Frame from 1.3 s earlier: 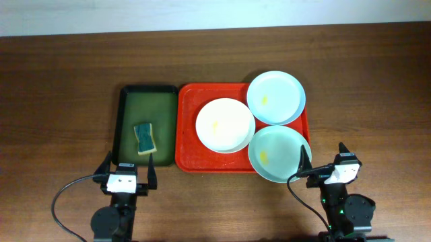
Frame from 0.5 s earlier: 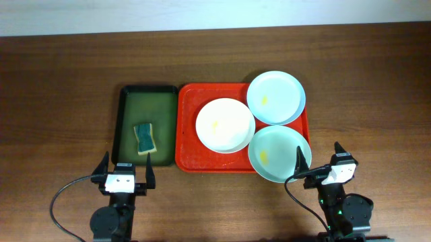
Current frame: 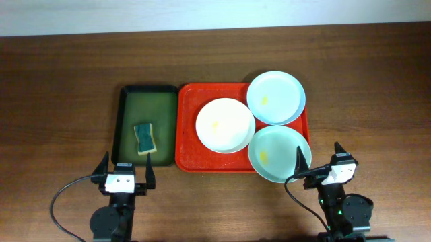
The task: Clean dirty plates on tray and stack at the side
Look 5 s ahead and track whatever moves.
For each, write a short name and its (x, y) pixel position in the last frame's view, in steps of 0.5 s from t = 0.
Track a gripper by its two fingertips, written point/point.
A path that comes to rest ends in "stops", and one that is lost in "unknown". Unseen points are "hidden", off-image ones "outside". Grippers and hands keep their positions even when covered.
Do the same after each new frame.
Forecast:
robot's left gripper: (109, 152)/(147, 153) (108, 152)/(147, 153) (140, 148)/(174, 164) (109, 177)/(164, 209) (122, 82)/(163, 101) (162, 112)/(162, 112) (149, 128)/(150, 128) (147, 128)/(149, 128) (146, 128)/(150, 128) (146, 128)/(151, 127) (145, 127)/(147, 127)
robot's right gripper: (299, 146)/(334, 142) (299, 146)/(334, 142) (299, 146)/(334, 142) (296, 149)/(332, 134) (291, 125)/(325, 116) (278, 137)/(293, 139) (245, 137)/(259, 137) (254, 119)/(256, 119) (252, 123)/(257, 123) (256, 127)/(256, 127) (249, 129)/(250, 129)

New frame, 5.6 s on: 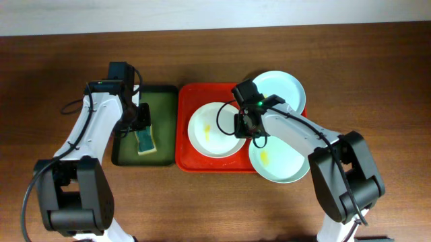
green and yellow sponge: (145, 138) (145, 138) (145, 138) (145, 140) (140, 121) (145, 115) (150, 117) (152, 117) (176, 122) (187, 135) (193, 141)
white plate: (218, 130) (216, 131) (216, 132) (216, 132) (216, 132) (216, 132) (215, 133) (211, 134) (207, 135) stops
robot's left gripper: (135, 127)/(142, 126) (134, 128)/(145, 126) (139, 137)/(147, 136) (141, 141)/(147, 140) (142, 133)/(142, 133) (145, 112)/(145, 112) (150, 112)/(150, 112) (151, 113)/(151, 113) (184, 116)/(184, 116) (188, 130)/(188, 130) (194, 137)/(194, 137)
robot's right gripper: (247, 132)/(247, 132) (246, 132)/(246, 132) (246, 133)/(247, 133) (246, 133)/(247, 133) (246, 133)/(247, 133) (246, 133)/(247, 133) (246, 133)/(246, 133) (243, 136)/(243, 136) (236, 137)/(236, 137) stops

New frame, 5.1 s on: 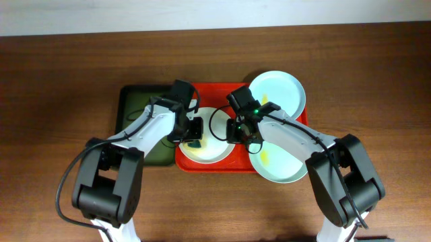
green and yellow sponge: (194, 142) (205, 132) (194, 134) (196, 134) (194, 138) (193, 137) (193, 132) (204, 136) (198, 124) (157, 127) (150, 141)
robot's left gripper: (197, 138)/(197, 138) (209, 116)/(209, 116) (195, 128)/(195, 128) (207, 131)/(207, 131) (200, 123)/(200, 123) (209, 137)/(209, 137) (196, 119)/(196, 119) (201, 133)/(201, 133) (208, 130)/(208, 130) (152, 126)/(152, 126) (138, 141)/(158, 138)

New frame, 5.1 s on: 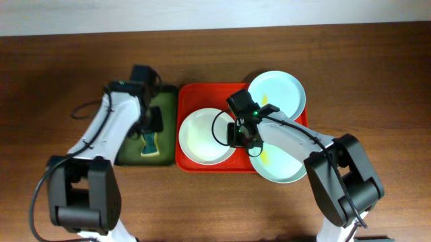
white plate: (208, 136) (207, 137) (207, 130) (162, 93) (148, 71) (124, 48) (141, 51) (213, 68) (285, 85) (339, 101) (345, 109)
robot's left gripper: (134, 133)/(155, 130) (83, 109)/(118, 95) stops
robot's right gripper: (235, 142)/(239, 143) (236, 142)/(236, 142) (239, 127)/(239, 127) (191, 95)/(191, 95) (180, 67)/(180, 67) (152, 44)/(152, 44) (158, 49)/(158, 49) (192, 85)/(192, 85) (289, 81)/(289, 81) (375, 118)/(375, 118) (364, 120)/(368, 124)

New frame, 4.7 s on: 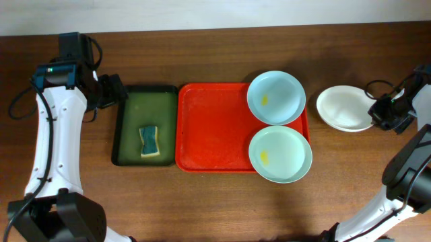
white plate: (347, 108) (343, 109) (342, 110) (339, 107) (335, 103) stops
pale green plate: (279, 154) (279, 154) (279, 154) (279, 154) (279, 154) (279, 154) (279, 154) (279, 154) (262, 151) (235, 140) (225, 136)
robot's right gripper: (375, 123)/(375, 123) (347, 111)/(362, 122) (371, 118)/(386, 129) (365, 127)/(368, 129) (349, 124)/(356, 129) (310, 156)/(334, 162) (311, 166)/(312, 166) (308, 166)/(312, 167) (302, 170)/(302, 170) (250, 146)/(250, 146) (245, 141)/(262, 146)

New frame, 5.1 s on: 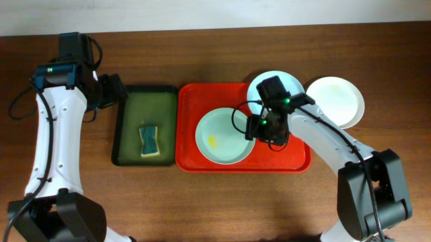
robot's right gripper: (246, 136)/(265, 140) (247, 134)/(259, 134) (249, 132)/(260, 132) (249, 136)/(255, 136) (249, 138)/(255, 138) (251, 138)/(252, 138) (251, 138)/(252, 138) (250, 140)/(250, 140) (249, 141)/(256, 142) (253, 136)/(254, 136) (258, 140)/(258, 140)

